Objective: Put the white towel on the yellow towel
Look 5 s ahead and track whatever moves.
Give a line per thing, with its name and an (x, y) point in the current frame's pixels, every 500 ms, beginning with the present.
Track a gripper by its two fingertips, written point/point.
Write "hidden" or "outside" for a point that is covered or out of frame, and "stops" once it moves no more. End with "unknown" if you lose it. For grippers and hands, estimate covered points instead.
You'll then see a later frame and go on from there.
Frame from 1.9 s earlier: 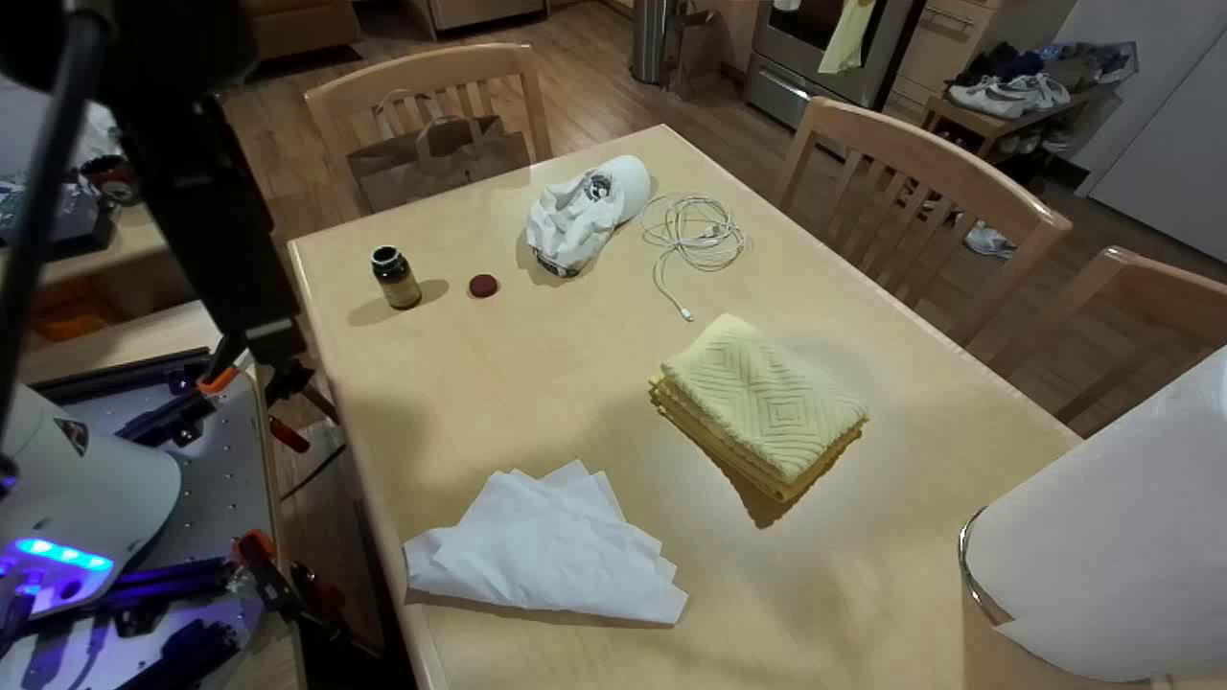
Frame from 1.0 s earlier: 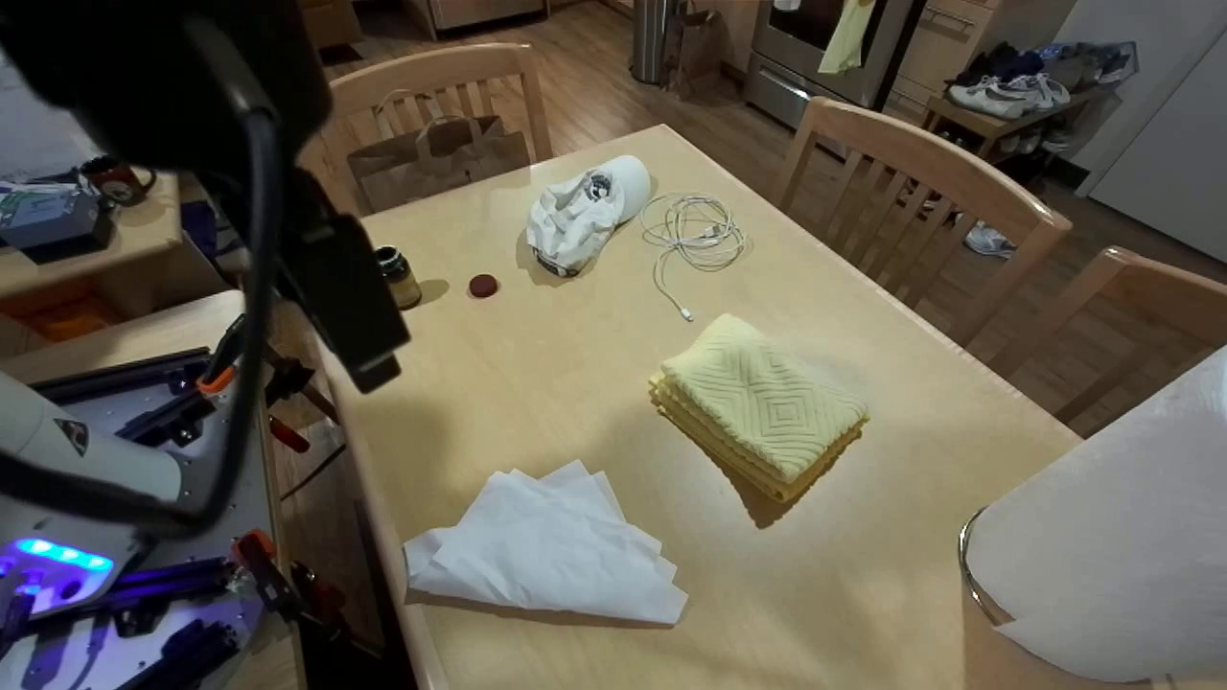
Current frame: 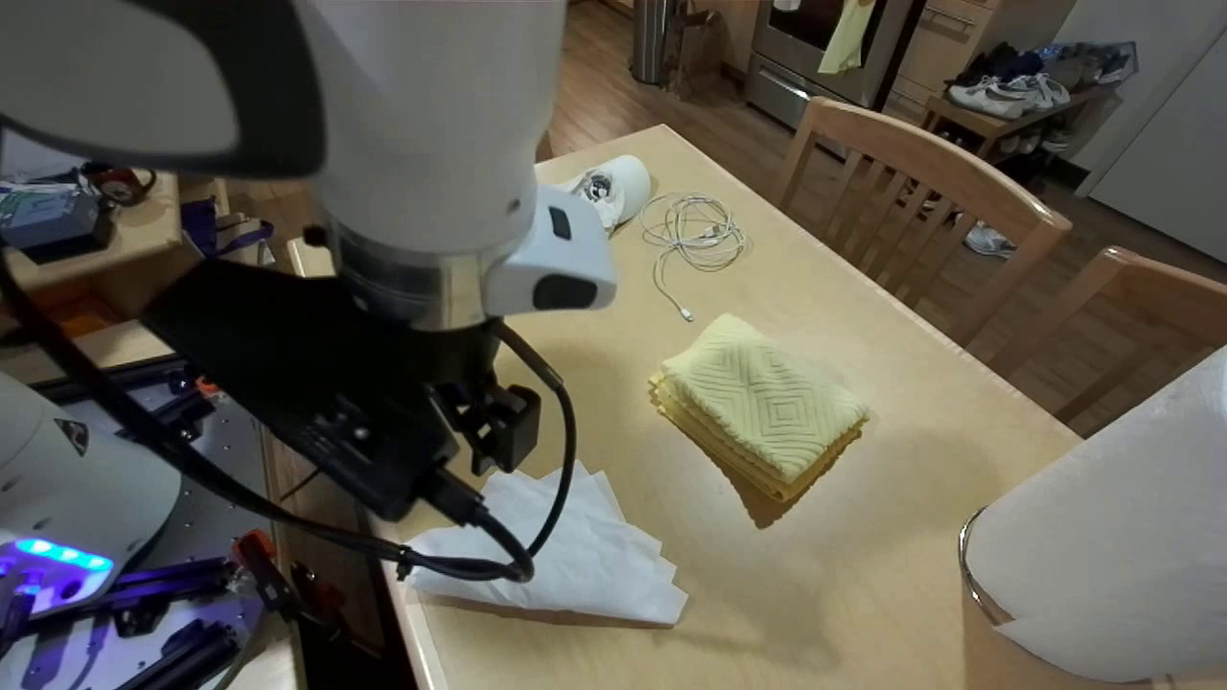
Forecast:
white paper towel: (548, 550) (548, 550) (548, 550) (548, 550) (548, 550) (548, 550) (548, 550) (551, 551) (555, 551) (561, 551) (579, 539)
gripper: (479, 465)/(393, 397) (504, 484)/(428, 423) (510, 496)/(451, 439) (534, 516)/(476, 464) (547, 520)/(492, 465) (542, 539)/(485, 482) (562, 554)/(498, 502) (612, 539)/(541, 502) (593, 554)/(527, 514) (593, 561)/(541, 530) (597, 548)/(577, 538)

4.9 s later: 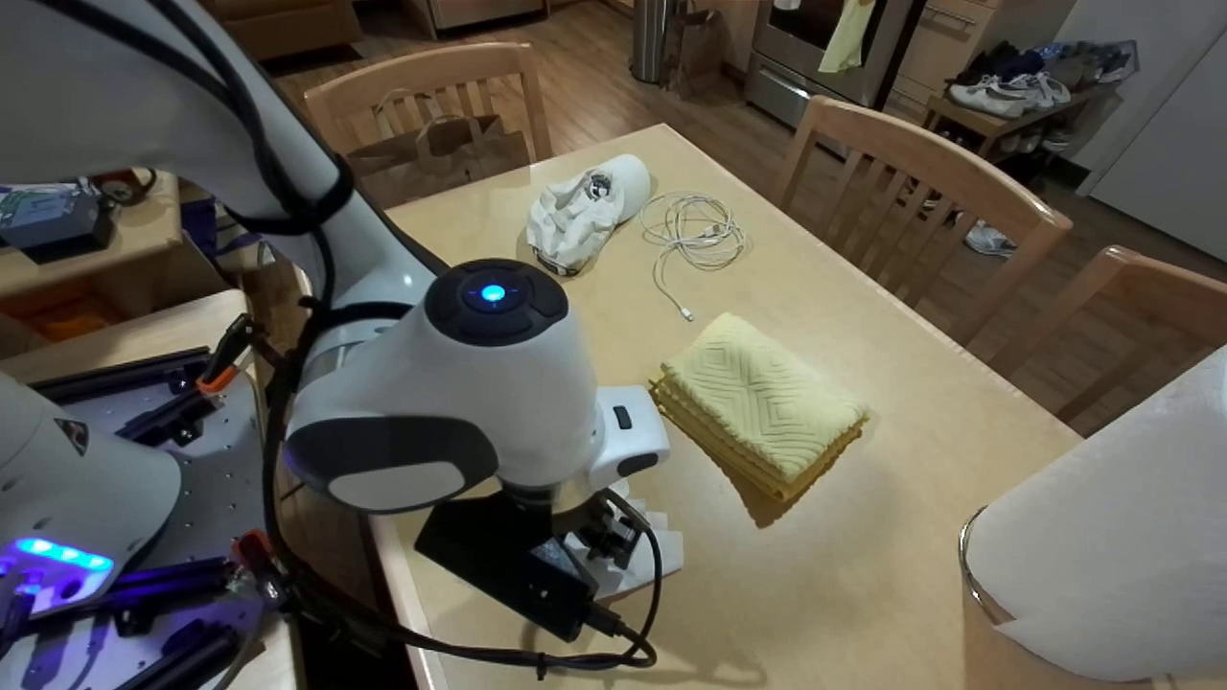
white paper towel: (575, 546) (606, 489) (637, 431) (620, 430) (599, 436) (650, 394) (717, 360) (733, 336) (725, 354) (722, 380) (726, 380)
gripper: (596, 553)/(571, 539) (614, 491)/(611, 490) (649, 414)/(646, 414) (690, 353)/(687, 354) (604, 423)/(601, 423) (643, 386)/(640, 386) (742, 313)/(739, 314) (748, 309)/(746, 310) (727, 309)/(725, 310) (732, 365)/(730, 366) (721, 341)/(720, 342)

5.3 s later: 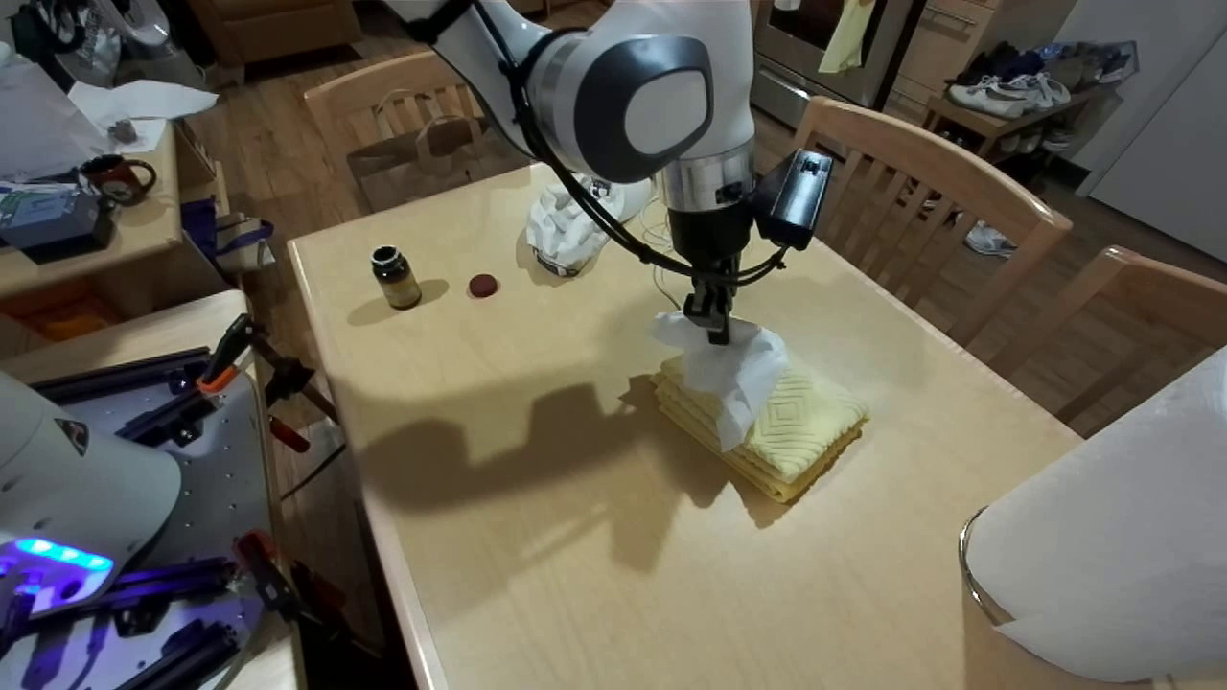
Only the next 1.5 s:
gripper: (721, 340)/(720, 342) (739, 353)/(723, 380) (775, 327)/(723, 373) (733, 293)/(644, 313)

